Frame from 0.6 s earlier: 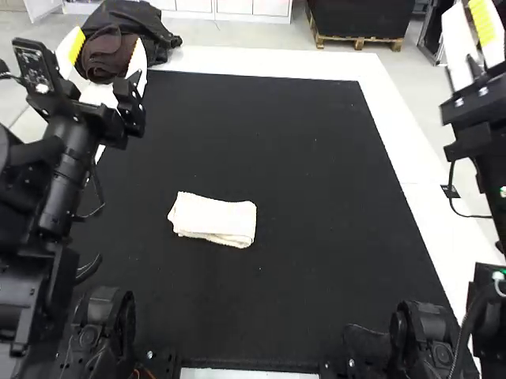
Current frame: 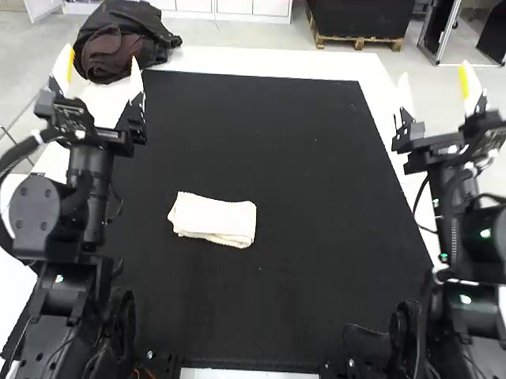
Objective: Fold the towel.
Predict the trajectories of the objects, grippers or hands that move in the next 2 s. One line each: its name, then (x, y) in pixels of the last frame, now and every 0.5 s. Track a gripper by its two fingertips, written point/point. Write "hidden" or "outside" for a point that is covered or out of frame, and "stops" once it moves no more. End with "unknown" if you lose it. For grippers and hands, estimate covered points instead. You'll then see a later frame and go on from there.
robot's left gripper: (75, 53)/(134, 61) (100, 115)/(147, 119) (118, 160)/(159, 159) stops
robot's right gripper: (407, 76)/(467, 62) (399, 122)/(445, 125) (386, 173)/(427, 179) (378, 178)/(418, 180) (378, 178)/(417, 179)

